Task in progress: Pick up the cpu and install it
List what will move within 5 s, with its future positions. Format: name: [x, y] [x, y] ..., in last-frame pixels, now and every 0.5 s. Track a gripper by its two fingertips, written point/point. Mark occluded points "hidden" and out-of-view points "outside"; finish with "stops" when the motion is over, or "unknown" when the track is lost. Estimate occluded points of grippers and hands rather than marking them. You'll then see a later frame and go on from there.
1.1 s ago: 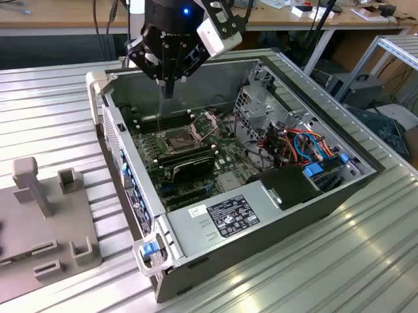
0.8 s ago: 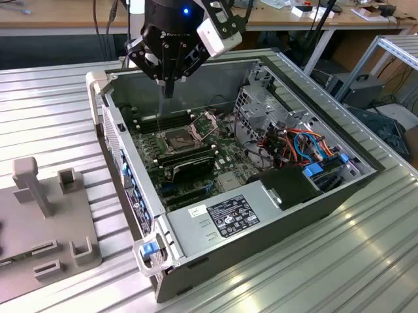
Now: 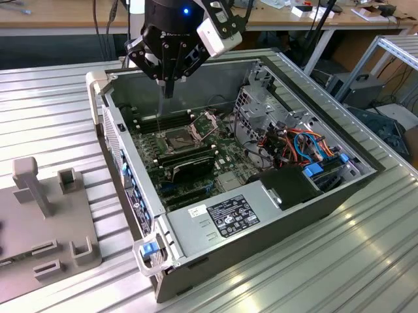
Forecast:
gripper: [167, 95]/[166, 95] [167, 95]/[166, 95] [166, 95]/[166, 95] [166, 95]/[165, 95] [166, 95]/[165, 95] [164, 95]/[164, 95] [161, 96]/[161, 96] [160, 96]/[159, 96] stops

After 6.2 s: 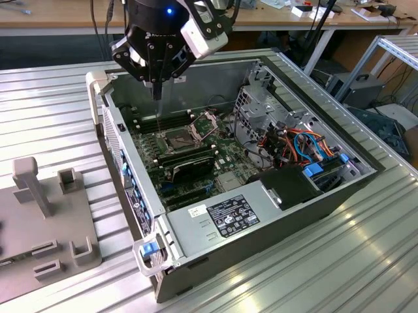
gripper: [155, 96]/[155, 96] [154, 97]/[154, 97] [153, 97]/[152, 97] [151, 97]/[151, 97] [150, 97]/[149, 97] [147, 98]/[147, 98] [145, 98]/[144, 98] [141, 99]/[140, 99] [137, 100]/[137, 100] [134, 100]/[134, 100] [131, 101]/[131, 101]

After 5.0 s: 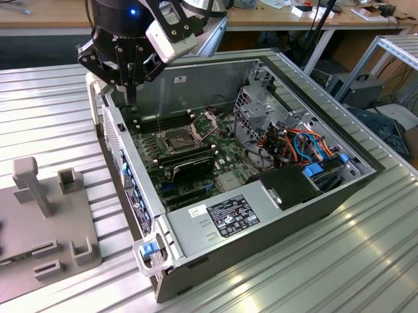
gripper: [131, 101]/[131, 101] [128, 101]/[128, 101] [124, 102]/[124, 102] [122, 102]/[122, 102] [122, 102]/[121, 103] [121, 103]/[121, 103] [118, 103]/[118, 103] [116, 104]/[115, 104] [113, 104]/[113, 104] [111, 104]/[111, 104] [109, 105]/[109, 105]

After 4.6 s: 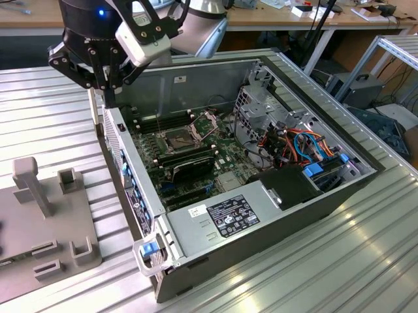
gripper: [111, 104]/[110, 105] [109, 105]/[108, 105] [107, 105]/[107, 105] [107, 105]/[106, 105] [106, 105]/[106, 105] [105, 105]/[105, 105] [105, 105]/[104, 105] [102, 106]/[102, 106] [100, 106]/[99, 106] [96, 107]/[95, 107] [89, 108]/[88, 108]

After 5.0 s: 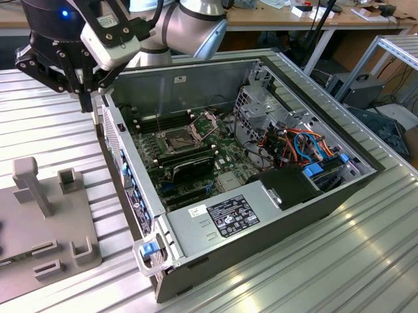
gripper: [89, 108]/[88, 108] [82, 109]/[81, 110] [75, 110]/[75, 111] [69, 112]/[69, 112] [61, 113]/[61, 113] [54, 115]/[53, 115] [45, 116]/[45, 116] [39, 117]/[39, 117] [39, 117]/[38, 118] [24, 122]/[23, 122] outside

